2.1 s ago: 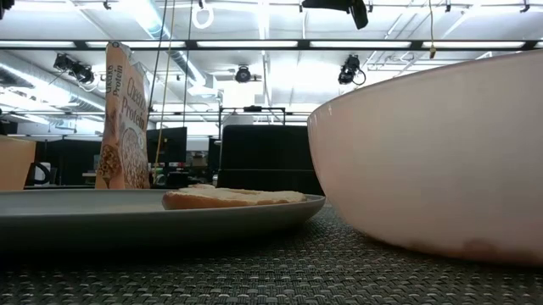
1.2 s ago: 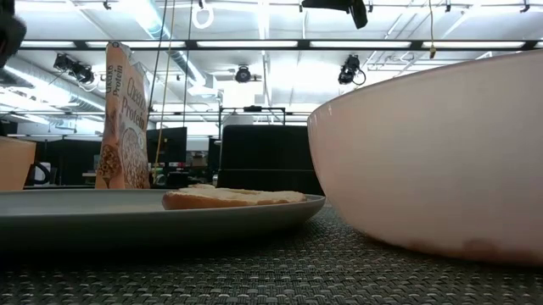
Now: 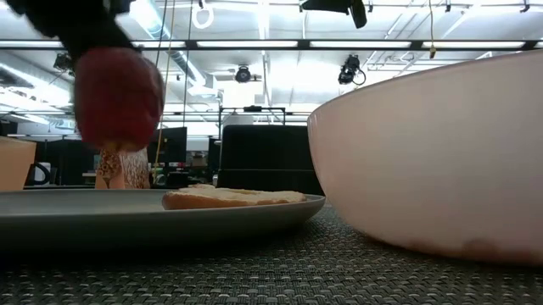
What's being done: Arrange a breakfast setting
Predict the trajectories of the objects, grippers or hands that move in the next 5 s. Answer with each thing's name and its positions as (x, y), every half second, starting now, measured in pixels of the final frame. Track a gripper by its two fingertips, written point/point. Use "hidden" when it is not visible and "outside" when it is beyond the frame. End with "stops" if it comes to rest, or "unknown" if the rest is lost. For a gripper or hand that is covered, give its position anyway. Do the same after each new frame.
red apple: (119, 99) (98, 139) (91, 140) (91, 148) (96, 154) (99, 156) (115, 152) (47, 146) (64, 156) (57, 155) (56, 155)
robot's left gripper: (141, 58)/(141, 57) (126, 91)/(125, 91) (116, 93)/(114, 91) (111, 86)/(110, 83) (126, 98)/(125, 95) (128, 106)/(122, 97) (134, 99)/(104, 59) (157, 50)/outside (146, 60)/(122, 21) (147, 52)/(112, 2) (172, 5)/outside
robot's right gripper: outside/(305, 8) (301, 1)/(305, 9) (301, 3)/(305, 11) (301, 3)/(305, 11) (301, 2)/(305, 10) (301, 1)/(304, 9) outside/(304, 8) (301, 2)/(305, 11) (311, 29)/(315, 37) (330, 52)/(336, 60) (326, 49)/(332, 56)

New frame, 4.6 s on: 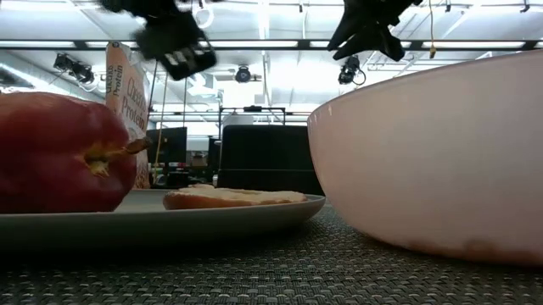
red apple: (56, 155) (56, 155) (56, 155) (55, 155) (49, 155) (46, 150) (56, 125) (70, 110) (96, 137) (117, 158) (114, 159)
robot's left gripper: (148, 57)/(111, 10) (155, 33)/outside (165, 101)/(116, 70) (190, 120)/(142, 94) (160, 176)/(117, 170) (132, 169)/(129, 168) (171, 36)/(169, 34) (148, 68)/(148, 67) (164, 75)/(163, 73) (171, 110)/(171, 109) (169, 119)/(167, 106)
robot's right gripper: (329, 52)/(335, 59) (327, 50)/(333, 57) (325, 47)/(331, 54) (323, 44)/(328, 51) (322, 42)/(327, 49) (322, 42)/(327, 49) (326, 25)/(330, 33) (323, 8)/(327, 17) (321, 1)/(325, 11) stops

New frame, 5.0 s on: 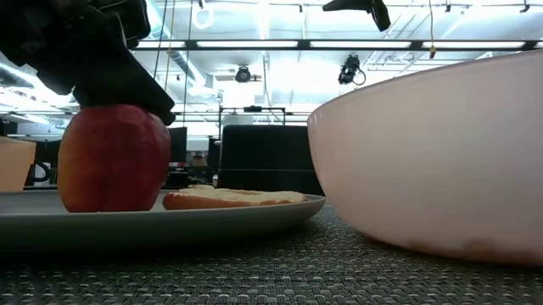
robot's left gripper: (169, 119)/(167, 106) (173, 113)/(168, 90) (178, 95)/(174, 70) (189, 8)/outside outside outside outside outside stops
robot's right gripper: (320, 0)/(324, 10) outside/(324, 10) (320, 0)/(324, 10) (352, 25)/(356, 30) (363, 69)/(366, 72) (355, 86)/(357, 87) (361, 101)/(362, 102) (368, 113)/(368, 114) (371, 114)/(371, 114) (374, 125)/(374, 125) (373, 124)/(373, 124)

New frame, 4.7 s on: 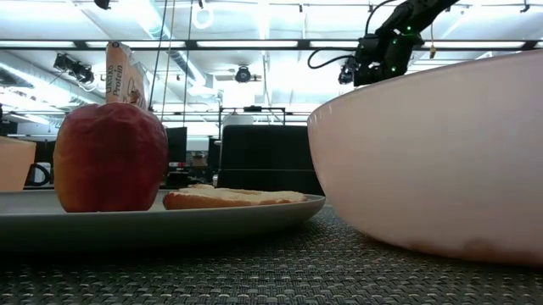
metal utensil with black grip: hidden hidden hidden (381, 95) (380, 69) (354, 49) hidden hidden hidden hidden hidden
robot's right gripper: (372, 124)/(372, 124) (373, 124)/(373, 124) (375, 114)/(375, 114) (379, 88)/(379, 87) (384, 54)/(385, 54) (368, 29)/(368, 30) (427, 29)/(427, 32) (505, 88)/(504, 91) (506, 140)/(506, 143) (504, 151)/(502, 167) (453, 88)/(453, 102)

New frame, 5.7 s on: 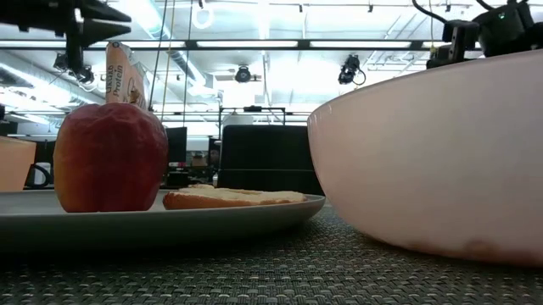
robot's left gripper: (132, 28)/(132, 19) (136, 54)/(136, 49) (142, 90)/(142, 86) (143, 98)/(143, 96) (143, 97)/(143, 97) (144, 93)/(145, 93) stops
robot's right gripper: (396, 91)/(396, 93) (395, 97)/(395, 98) (395, 95)/(395, 97) (395, 91)/(395, 92) (403, 72)/(403, 73) stops

